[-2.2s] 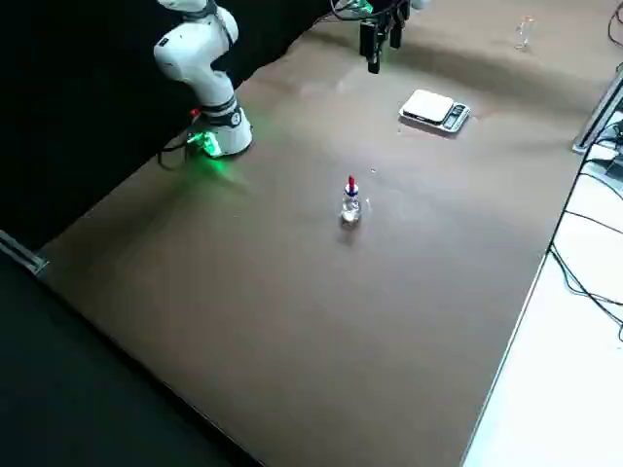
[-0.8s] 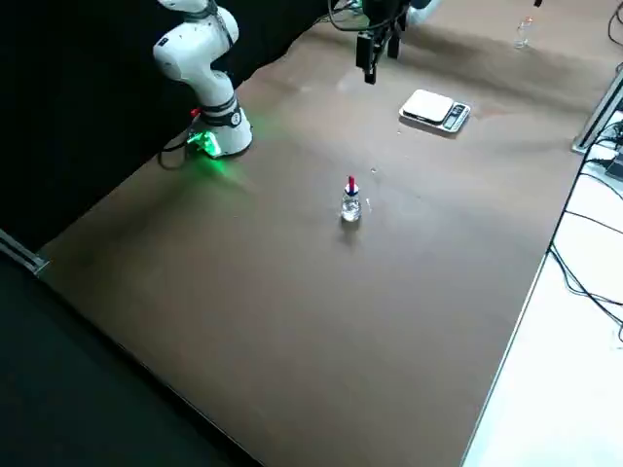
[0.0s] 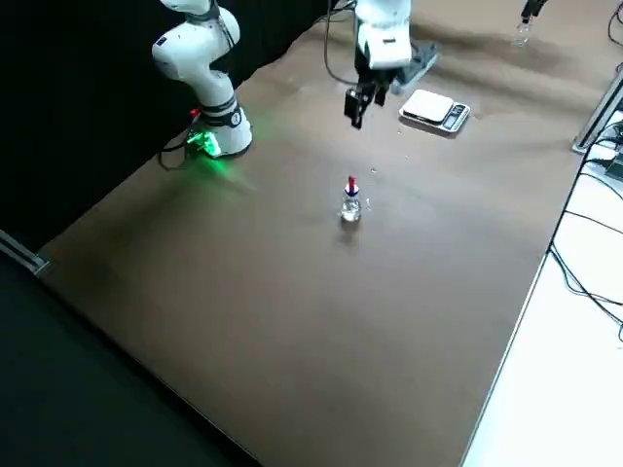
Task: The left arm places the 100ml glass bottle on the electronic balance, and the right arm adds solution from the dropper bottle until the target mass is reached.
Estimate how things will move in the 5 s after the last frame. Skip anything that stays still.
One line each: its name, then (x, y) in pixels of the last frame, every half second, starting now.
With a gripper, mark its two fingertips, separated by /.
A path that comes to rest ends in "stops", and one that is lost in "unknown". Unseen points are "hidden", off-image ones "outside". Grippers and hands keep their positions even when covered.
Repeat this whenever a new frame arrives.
clear glass bottle: (524, 33) (524, 33) (524, 33) (524, 33) (524, 33) (517, 32) (508, 31) (491, 36) (462, 54) (443, 72) (439, 79)
left gripper: (356, 127)/(380, 105) (352, 157)/(372, 139) (349, 177)/(366, 162) (349, 183)/(362, 169) (349, 189)/(358, 176) (349, 191)/(357, 179) (350, 191)/(356, 181) stops
right gripper: (525, 22)/(535, 15) (523, 26)/(534, 16) (522, 28)/(533, 18) (523, 29)/(532, 20) (524, 29)/(531, 22) (518, 28)/(524, 21) (510, 26)/(516, 19) (493, 30)/(499, 23) (463, 49)/(469, 41) (443, 67)/(449, 59) (439, 74)/(444, 66)

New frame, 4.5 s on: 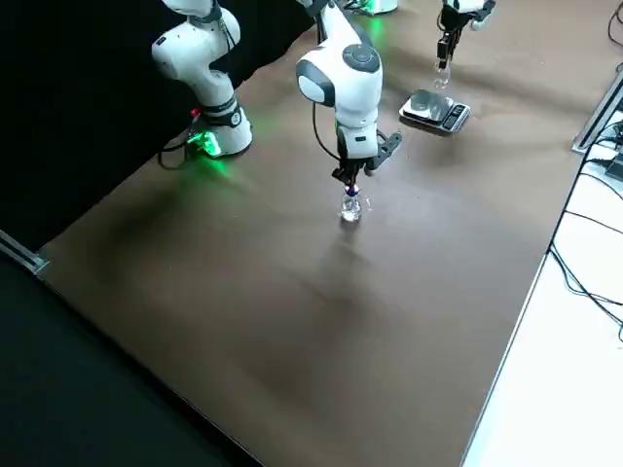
clear glass bottle: (442, 73) (438, 80) (435, 87) (431, 93) (434, 95) stops
dropper with red bulb: (351, 192) (351, 192) (351, 192) (351, 192) (351, 192) (352, 191) (353, 188) (354, 184) (355, 180) (355, 175) (356, 169)
left gripper: (350, 189)/(353, 184) (350, 189)/(353, 184) (350, 189)/(353, 184) (350, 189)/(353, 184) (350, 189)/(354, 183) (351, 189)/(354, 182) (352, 186)/(355, 179) (353, 182)/(356, 176) (353, 178)/(357, 173) (354, 173)/(358, 167) (354, 167)/(358, 161)
right gripper: (442, 68)/(448, 60) (439, 74)/(444, 67) (435, 81)/(441, 73) (432, 87)/(438, 79) (436, 86)/(444, 75) (438, 86)/(449, 73) outside outside outside outside outside

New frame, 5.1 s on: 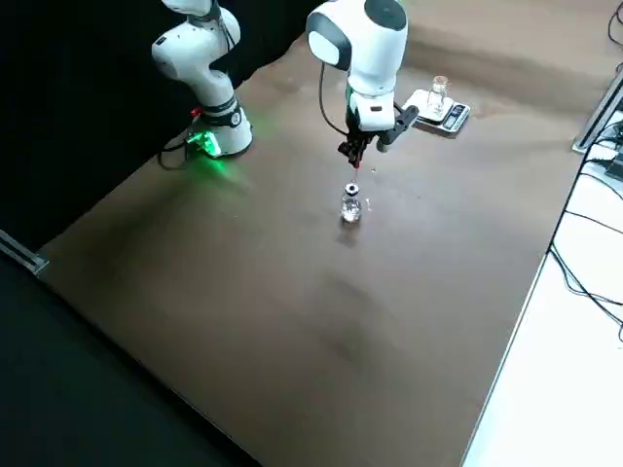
dropper with red bulb: (356, 168) (359, 160) (361, 151) (378, 129) (397, 104) (414, 82) (431, 60) (436, 56) (440, 54) stops
left gripper: (354, 166)/(358, 161) (357, 158)/(361, 152) (360, 149)/(364, 143) (377, 127)/(381, 121) (396, 102)/(400, 97) (413, 80)/(417, 75) (429, 58)/(434, 54) (435, 53)/(439, 48) (438, 50)/(443, 46) stops

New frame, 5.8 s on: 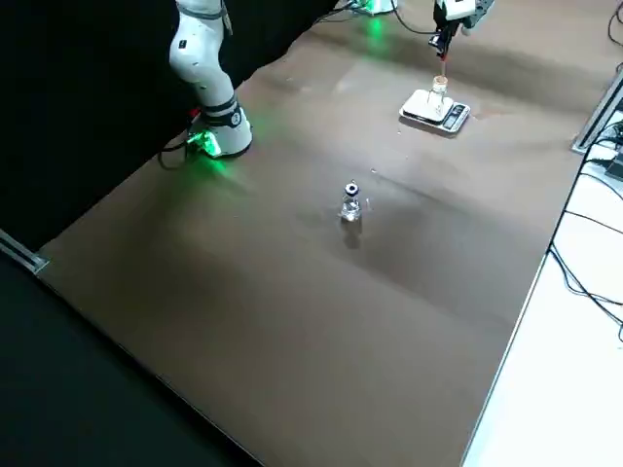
dropper with red bulb: (443, 61) (442, 61) (442, 61) (442, 59) (441, 58) (434, 65) (415, 91) (392, 121) (363, 153) (351, 166) (350, 167)
left gripper: (441, 57)/(445, 54) (440, 57)/(444, 54) (440, 56)/(444, 53) (440, 55)/(444, 51) (439, 53)/(444, 49) (433, 61)/(438, 56) (414, 86)/(419, 81) (391, 115)/(395, 110) (361, 147)/(366, 142) (349, 160)/(353, 154) (348, 161)/(352, 155)

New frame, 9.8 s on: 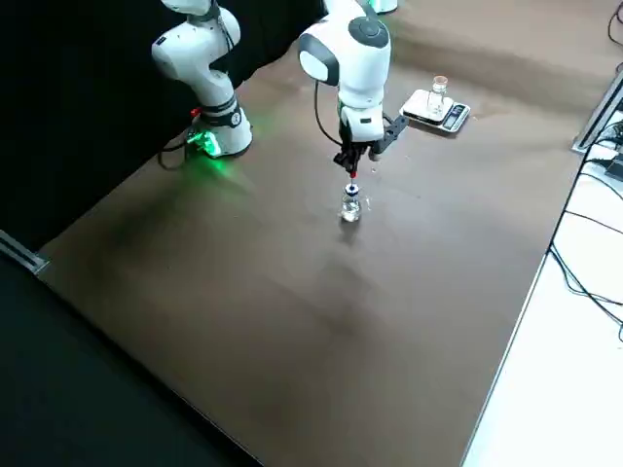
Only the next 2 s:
dropper with red bulb: (352, 178) (352, 184) (351, 191) stops
left gripper: (350, 173)/(355, 167) (349, 175)/(357, 166) (348, 177)/(358, 166) (357, 154)/(372, 138) (365, 135)/(384, 115)

